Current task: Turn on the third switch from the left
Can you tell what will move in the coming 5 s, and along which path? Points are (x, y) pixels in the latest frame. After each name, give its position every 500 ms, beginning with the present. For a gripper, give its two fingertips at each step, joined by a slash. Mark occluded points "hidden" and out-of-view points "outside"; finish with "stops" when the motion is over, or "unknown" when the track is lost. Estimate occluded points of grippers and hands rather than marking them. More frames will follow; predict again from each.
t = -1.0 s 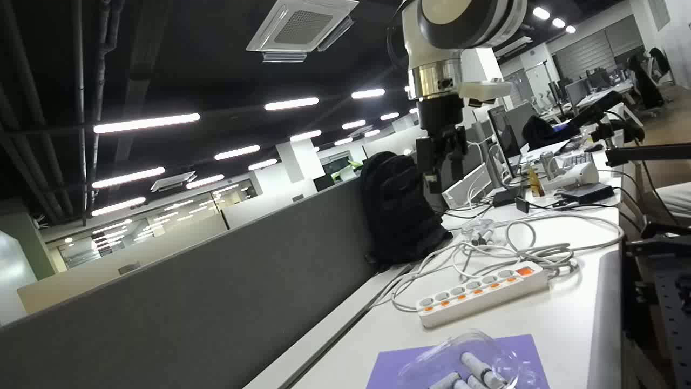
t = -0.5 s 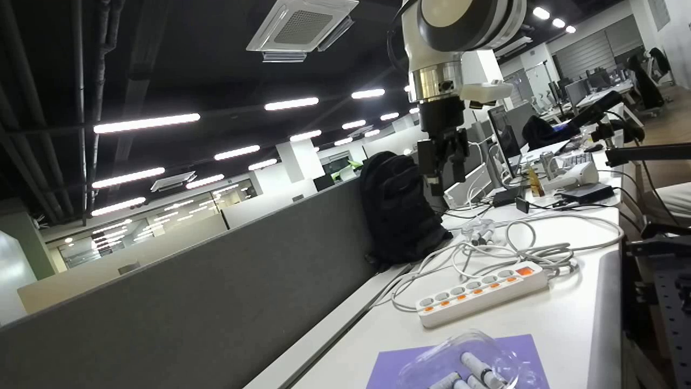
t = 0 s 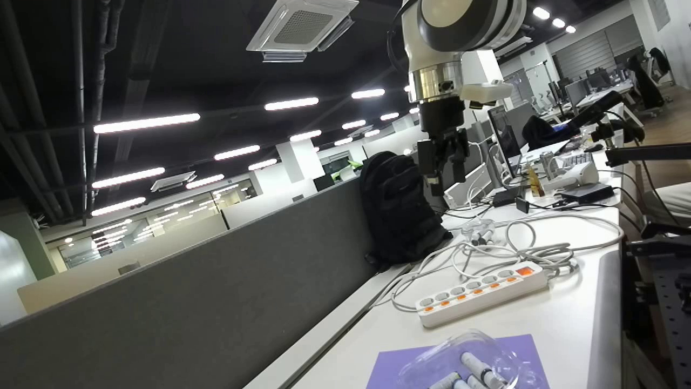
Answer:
black robot gripper: (437, 194)/(459, 182) (430, 199)/(453, 187) (428, 212)/(451, 200) (435, 244)/(452, 237) (437, 266)/(443, 263) (441, 274)/(447, 272) (446, 282)/(451, 281) (455, 292)/(460, 291) (458, 296)/(463, 295) stops

